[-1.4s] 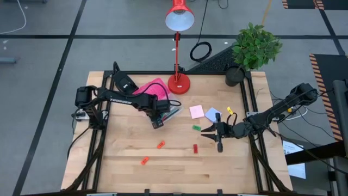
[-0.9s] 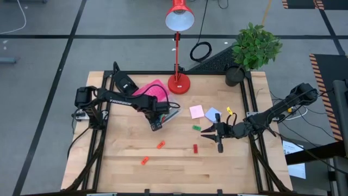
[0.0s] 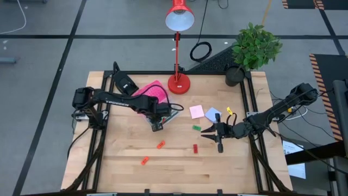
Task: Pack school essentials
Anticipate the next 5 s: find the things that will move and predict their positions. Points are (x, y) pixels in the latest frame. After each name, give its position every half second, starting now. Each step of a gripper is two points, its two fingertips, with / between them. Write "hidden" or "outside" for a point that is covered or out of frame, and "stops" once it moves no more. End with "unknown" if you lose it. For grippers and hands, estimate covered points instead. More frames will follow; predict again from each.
robot's left gripper: (158, 115)/(158, 117) (160, 122)/(160, 125) (163, 130)/(163, 133) (165, 138)/(166, 140) (166, 140)/(166, 143) (166, 140)/(166, 143) (166, 140)/(166, 143) (166, 140)/(166, 143) (166, 140)/(166, 143) (166, 140)/(166, 143) (167, 136)/(167, 138)
robot's right gripper: (201, 135)/(201, 132) (201, 135)/(201, 132) (200, 143)/(200, 141) (196, 156)/(197, 149) (192, 158)/(195, 149) (191, 154)/(195, 146) (197, 152)/(202, 144) (200, 153)/(205, 146) (197, 151)/(200, 145) (199, 148)/(200, 146) (196, 149)/(196, 147)

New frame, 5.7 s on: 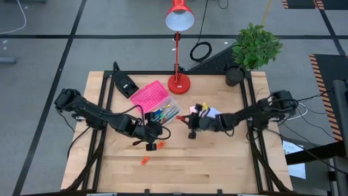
red eraser: (181, 118) (177, 109) (174, 110) stops
robot's left gripper: (162, 130)/(162, 132) (163, 128)/(163, 131) (165, 123)/(165, 126) (165, 123)/(165, 126) (165, 123)/(165, 126) (165, 123)/(166, 126) stops
robot's right gripper: (181, 119)/(182, 117) (178, 109)/(178, 106) (174, 110)/(173, 108) (175, 110)/(175, 107) (176, 112)/(175, 106) (190, 127)/(189, 121) (199, 131)/(199, 124) (198, 132)/(199, 124) (197, 131)/(198, 123) (196, 132)/(197, 126) (196, 131)/(197, 127)

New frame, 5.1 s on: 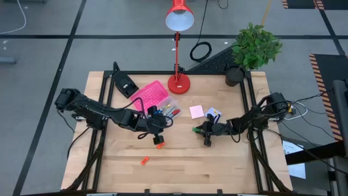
green eraser: (196, 130) (196, 130) (191, 130) (183, 124) (177, 117) (174, 109) (175, 108) (176, 109) stops
robot's right gripper: (196, 131)/(197, 128) (195, 131)/(196, 128) (189, 131)/(190, 128) (180, 127)/(180, 123) (176, 118)/(176, 114) (172, 110)/(171, 107) (172, 109)/(171, 106) (173, 110)/(173, 107) (175, 111)/(173, 106) (179, 106)/(178, 101) (180, 106)/(180, 106)

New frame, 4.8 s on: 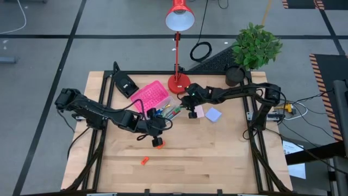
orange eraser: (161, 144) (161, 144) (161, 144) (161, 144) (161, 144) (161, 144) (161, 144) (162, 145) (163, 144) (167, 135) (171, 122)
robot's left gripper: (167, 126)/(167, 128) (167, 126)/(168, 128) (167, 126)/(168, 128) (168, 126)/(168, 128) (164, 149)/(166, 152) (158, 145)/(163, 153) (158, 144)/(162, 150) (159, 145)/(162, 148) (160, 145)/(162, 148) (166, 137)/(167, 140) (170, 120)/(171, 123)
robot's right gripper: (180, 106)/(180, 105) (178, 106)/(178, 106) (178, 107)/(178, 106) (192, 123)/(192, 123) (202, 125)/(202, 124) stops

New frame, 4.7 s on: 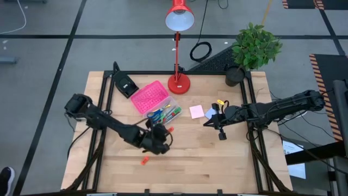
orange eraser: (170, 131) (172, 116) (174, 109) (175, 112) stops
robot's left gripper: (168, 131)/(169, 134) (170, 113)/(172, 116) (173, 108)/(175, 110) (174, 112)/(175, 115) (173, 113)/(175, 115) (172, 112)/(175, 115) (172, 109)/(176, 114) (163, 131)/(166, 137) (154, 160)/(156, 167) (148, 165)/(152, 176) (141, 158)/(147, 168)

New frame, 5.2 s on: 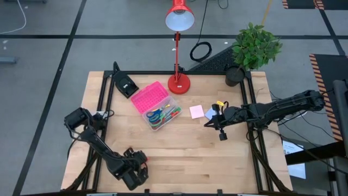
orange eraser: (145, 161) (146, 160) (146, 160) (147, 156) (155, 148) (165, 133) (170, 119) (174, 109) (172, 112) stops
robot's left gripper: (142, 159)/(147, 168) (143, 158)/(146, 163) (144, 159)/(145, 161) (144, 157)/(146, 159) (151, 151)/(152, 153) (165, 132)/(167, 134) (170, 112)/(172, 115) (172, 110)/(174, 112) (172, 113)/(173, 115) (170, 113)/(172, 116) (168, 112)/(172, 117)

